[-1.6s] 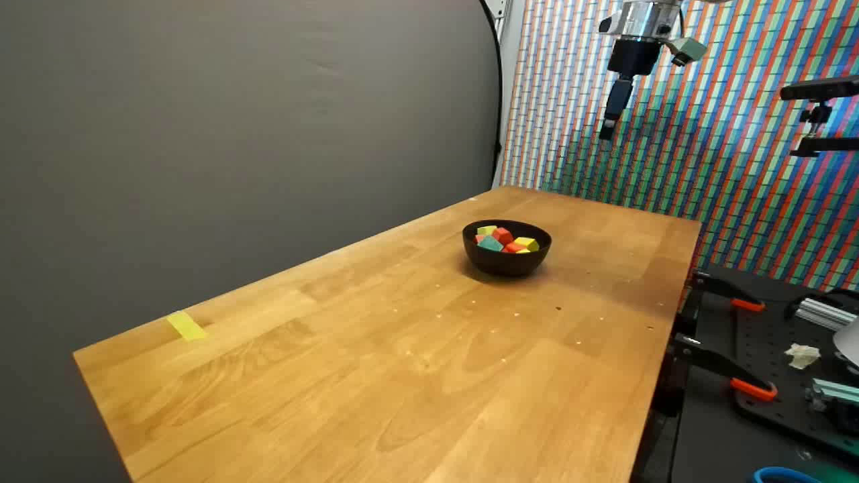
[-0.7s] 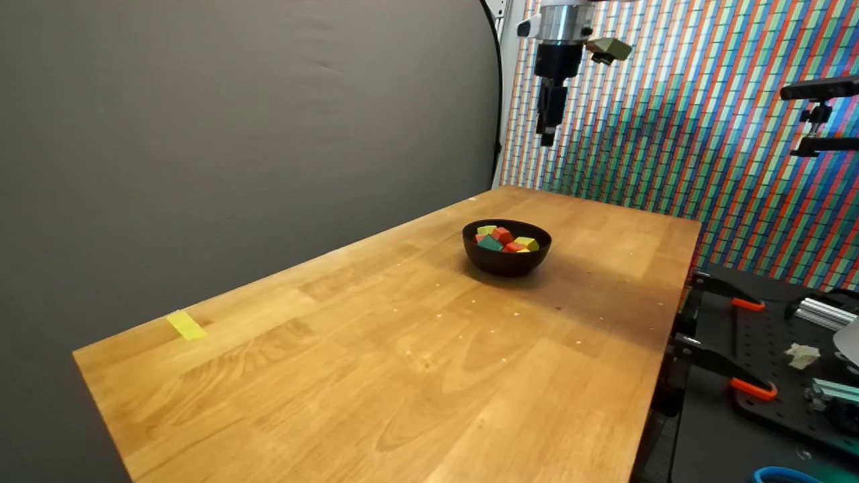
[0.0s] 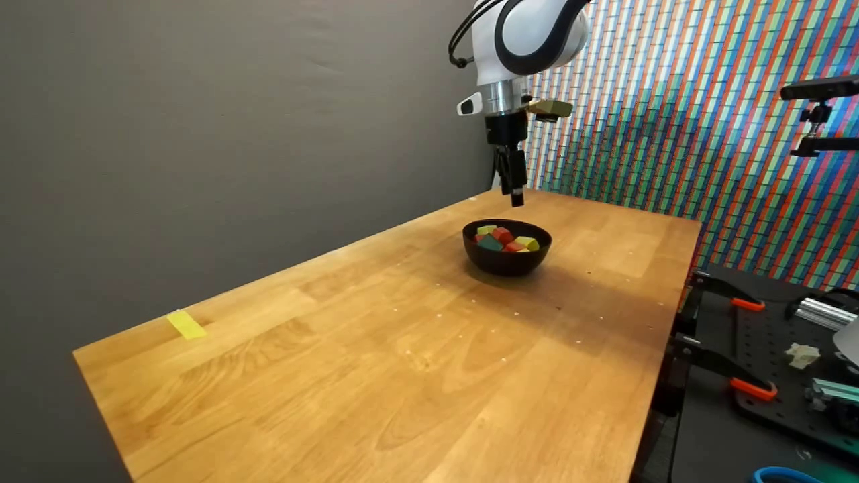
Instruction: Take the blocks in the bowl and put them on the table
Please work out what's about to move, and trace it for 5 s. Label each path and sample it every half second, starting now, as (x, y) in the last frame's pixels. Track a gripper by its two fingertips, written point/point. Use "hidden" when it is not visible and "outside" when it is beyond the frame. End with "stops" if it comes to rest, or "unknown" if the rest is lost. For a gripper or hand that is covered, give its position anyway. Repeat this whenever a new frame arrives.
gripper: (507, 195)/(518, 206) (498, 208)/(505, 223) (505, 226)/(511, 243) (508, 231)/(512, 243) (506, 234)/(510, 244) (506, 240)/(506, 242) (505, 220)/(510, 234) (510, 218)/(518, 243) (502, 222)/(510, 247) (499, 231)/(504, 249) (501, 237)/(504, 247)

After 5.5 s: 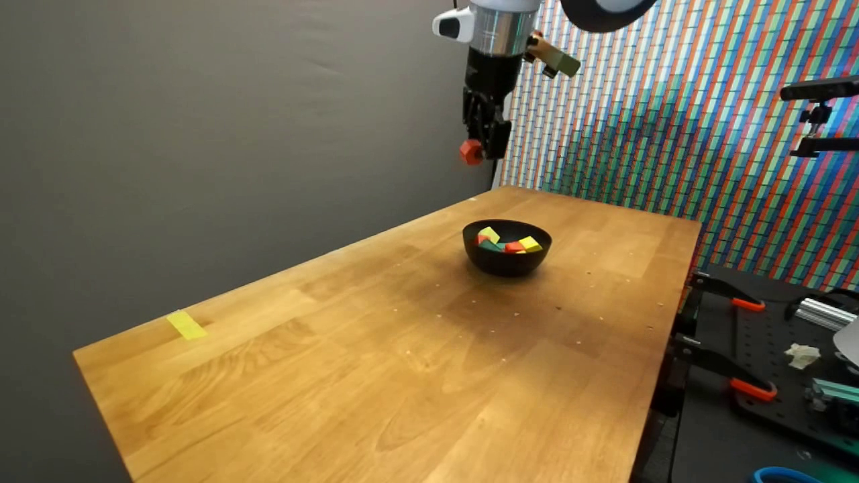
red hexagonal block: (471, 152) (443, 194) (414, 237) (404, 258) (397, 276) (391, 293) stops
red trapezoid block: (513, 250) (513, 250) (513, 250) (513, 250) (513, 250) (513, 250) (513, 250) (513, 250) (512, 249) (509, 247) (505, 230)
gripper: (471, 154)/(479, 165) (439, 192)/(452, 200) (416, 243)/(428, 249) (398, 251)/(410, 258) (414, 190)/(433, 202) (489, 181)/(500, 188) (514, 209)/(521, 217) (506, 229)/(511, 243) (510, 242)/(516, 261) (513, 248)/(517, 263) (510, 237)/(513, 251)

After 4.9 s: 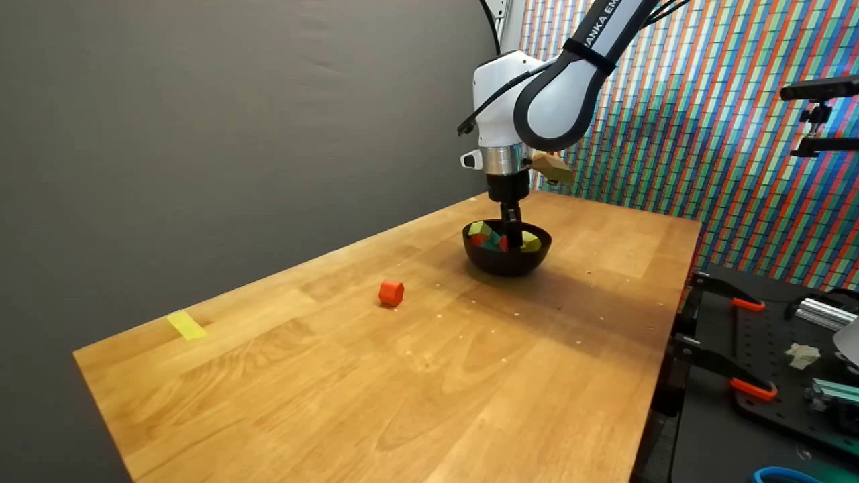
red trapezoid block: (507, 244) (497, 201) (482, 202) (493, 252) (504, 301) (507, 314) stops
yellow cube: (518, 251) (512, 208) (500, 212) (501, 279) (503, 347) (503, 365) stops
yellow trapezoid block: (530, 241) (514, 248) stops
gripper: (512, 245)/(515, 259) (506, 190)/(511, 202) (483, 208)/(499, 216) (489, 274)/(510, 283) (477, 292)/(511, 305) (478, 253)/(504, 268) (519, 211)/(530, 222) (526, 211)/(535, 222) (528, 222)/(529, 234) (523, 228)/(520, 241) (519, 236)/(513, 251)

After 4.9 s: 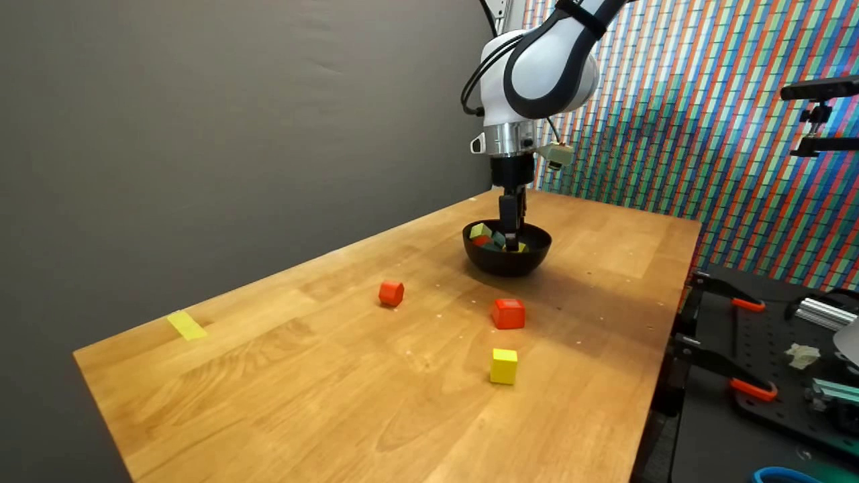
yellow trapezoid block: (514, 248) (514, 248) (514, 248) (514, 248) (515, 248) (525, 246) (547, 229) (578, 257) (583, 289) (582, 297) (582, 297)
gripper: (519, 236)/(513, 250) (519, 236)/(513, 251) (521, 238)/(515, 253) (527, 236)/(521, 251) (513, 246)/(509, 260) (516, 260)/(515, 267) (533, 231)/(534, 240) (573, 256)/(576, 265) (575, 296)/(578, 308) (571, 262)/(581, 278) (550, 187)/(555, 206)

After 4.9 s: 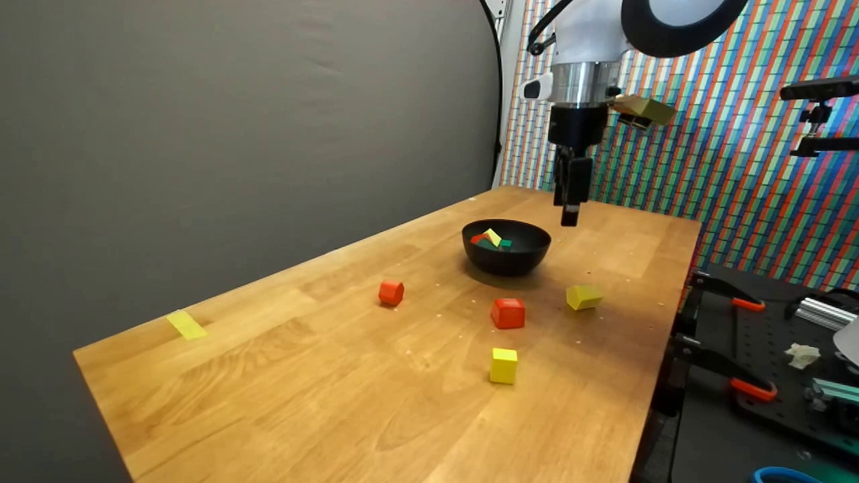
small green cube: (506, 246) (506, 246) (506, 246) (506, 246) (506, 246) (507, 246) (509, 246) (514, 248) (518, 242) (543, 198) (592, 212)
gripper: (559, 206)/(568, 225) (545, 179)/(547, 199) (540, 172)/(538, 194) (515, 191)/(509, 212) (510, 219)/(504, 239) (504, 226)/(498, 246) (505, 242)/(499, 258) (509, 249)/(503, 261) (511, 248)/(507, 257) (529, 187)/(524, 195) (588, 210)/(581, 217)

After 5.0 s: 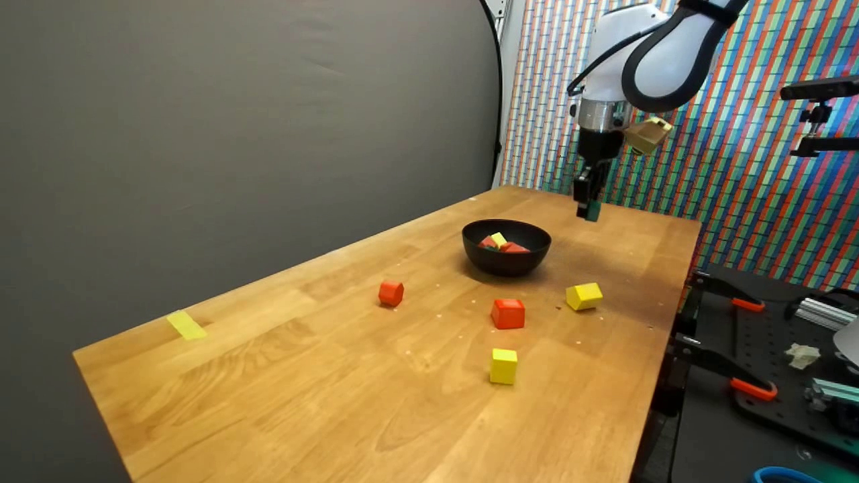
small green cube: (592, 212) (601, 251) stops
green trapezoid block: (491, 251) (491, 251) (491, 251) (491, 251) (491, 251) (491, 251) (491, 251) (491, 251) (491, 251) (489, 247) (513, 191)
gripper: (588, 210)/(581, 217) (602, 244)/(591, 252) (578, 184)/(562, 196) (506, 166)/(492, 174) (492, 205)/(488, 215) (498, 222)/(501, 237) (499, 235)/(504, 250) (495, 244)/(500, 259) (496, 252)/(498, 260) (496, 254)/(497, 259) (518, 190)/(516, 194)

